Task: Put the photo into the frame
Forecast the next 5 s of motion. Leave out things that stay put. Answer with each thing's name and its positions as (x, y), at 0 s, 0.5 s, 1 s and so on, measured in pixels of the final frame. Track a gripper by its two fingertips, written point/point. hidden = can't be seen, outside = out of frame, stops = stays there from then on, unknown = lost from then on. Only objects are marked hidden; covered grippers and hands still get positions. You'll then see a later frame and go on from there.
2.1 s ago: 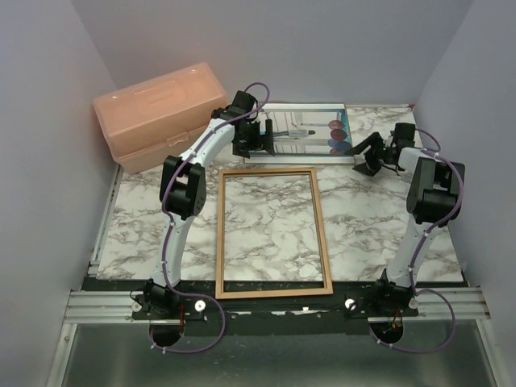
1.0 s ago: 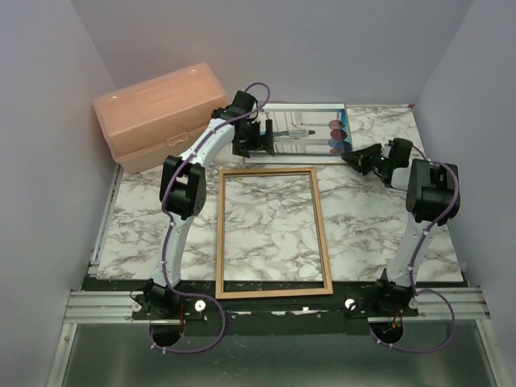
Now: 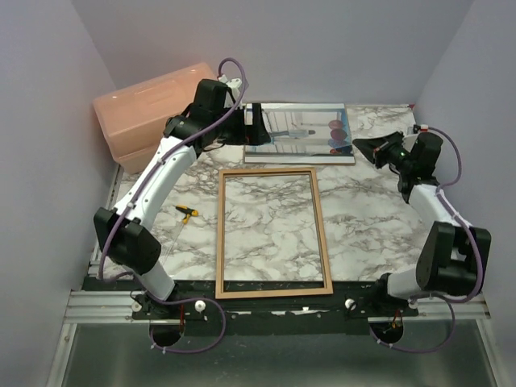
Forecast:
clear plastic sheet: (306, 133) (297, 185) (302, 198) (302, 198) (299, 190) (296, 182) (294, 187) (284, 210) (268, 227) (259, 237) (257, 239)
robot's left gripper: (243, 138)/(269, 139) (234, 192)/(260, 189) (237, 211)/(262, 205) (243, 224)/(264, 214) (257, 219)/(274, 206) (261, 214)/(277, 199) (258, 216)/(275, 201) (251, 209)/(270, 197) (220, 210)/(244, 200) (189, 225)/(217, 215) (191, 242)/(217, 231)
robot's right gripper: (355, 142)/(355, 142) (349, 190)/(351, 199) (347, 200)/(357, 218) (348, 191)/(361, 208) (327, 153)/(342, 167) (313, 142)/(329, 151) (316, 165)/(332, 174) (319, 189)/(336, 200) (302, 219)/(318, 229) (284, 226)/(299, 236) (288, 221)/(306, 229)

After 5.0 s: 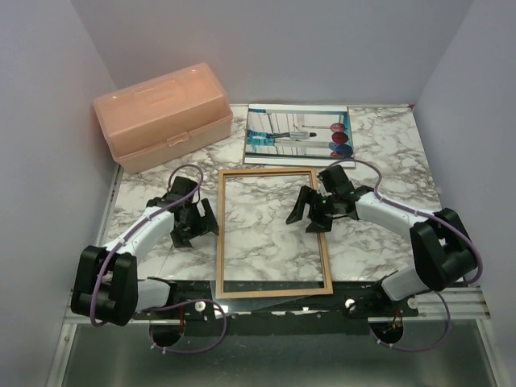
clear plastic sheet: (257, 239) (256, 238) (250, 235) (248, 233) (248, 232) (248, 231) (249, 225) (253, 209) (269, 198) (285, 187) (291, 188)
robot's left gripper: (192, 243)/(218, 232) (206, 234)/(225, 222) (199, 217)/(217, 206) (181, 217)/(203, 206) (198, 238)/(213, 230) (200, 236)/(214, 227) (200, 236)/(216, 227) (198, 220)/(220, 210) (211, 229)/(232, 223) (228, 215)/(239, 214) (246, 214)/(265, 214)
robot's right gripper: (288, 222)/(306, 230) (283, 227)/(300, 236) (279, 229)/(292, 240) (286, 227)/(302, 237) (279, 226)/(292, 237) (280, 231)/(287, 238) (275, 226)/(275, 226) (284, 195)/(284, 195) (308, 168)/(308, 168) (318, 164)/(318, 164) (328, 169)/(328, 169)

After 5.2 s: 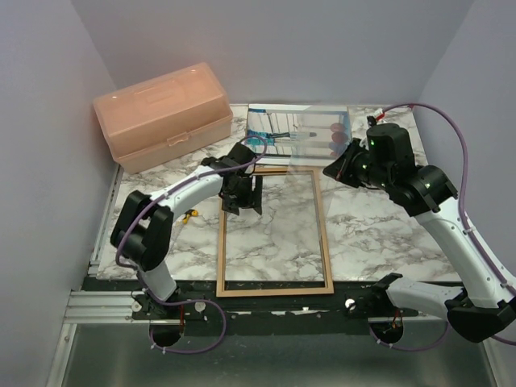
clear plastic sheet: (292, 189) (291, 197) (288, 204) (283, 199) (282, 192) (284, 190) (286, 189) (287, 189) (285, 194) (282, 202) (280, 205)
wooden picture frame: (272, 230) (275, 229) (281, 228) (287, 227) (287, 227) (285, 228) (283, 228) (280, 229) stops
robot's left gripper: (240, 213)/(261, 212) (213, 229)/(234, 225) (229, 228)/(236, 227) (232, 228)/(248, 226) (221, 224)/(246, 220) (217, 229)/(237, 225) (230, 234)/(241, 232) (225, 235)/(230, 235) (218, 228)/(237, 225) (215, 235)/(225, 232) (216, 235)/(224, 233)
robot's right gripper: (326, 170)/(327, 170) (318, 197)/(319, 197) (310, 197)/(310, 197) (304, 194)/(304, 194) (301, 187)/(301, 187) (305, 166)/(305, 166) (314, 171)/(314, 171) (315, 175)/(315, 175) (313, 186)/(313, 186) (308, 191)/(308, 191) (305, 195)/(305, 195)

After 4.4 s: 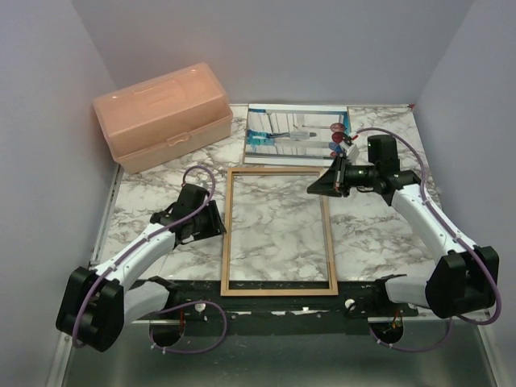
clear plastic sheet: (282, 201) (281, 205) (279, 209) (278, 211) (278, 214) (278, 217) (278, 219) (276, 221) (274, 221) (275, 219) (274, 214)
robot's right gripper: (309, 189)/(309, 189) (305, 192)/(306, 193) (301, 198)/(301, 198) (299, 200)/(299, 201) (299, 203)/(300, 203) (300, 206)/(300, 206) (299, 206)/(299, 207) (294, 208)/(294, 208) (292, 208)/(292, 208) (293, 208)/(293, 209) (290, 200)/(290, 200)

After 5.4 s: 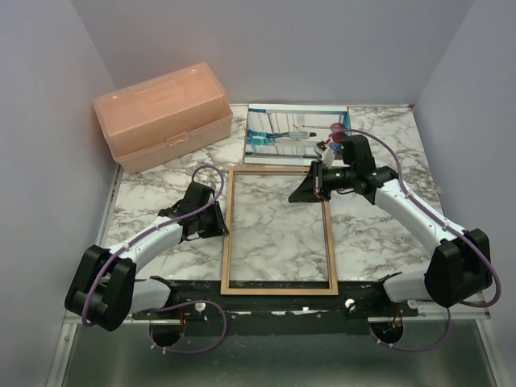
clear plastic sheet: (273, 210) (274, 219) (275, 223) (276, 226) (275, 229) (274, 225) (273, 209) (272, 205) (273, 204) (274, 211) (273, 215)
robot's right gripper: (289, 200)/(290, 200) (293, 211)/(293, 211) (296, 215)/(296, 215) (304, 218)/(304, 218) (306, 223)/(306, 223) (303, 222)/(303, 222) (296, 193)/(296, 193) (294, 190)/(294, 190) (294, 189)/(294, 189) (297, 200)/(297, 200) (294, 201)/(294, 201)

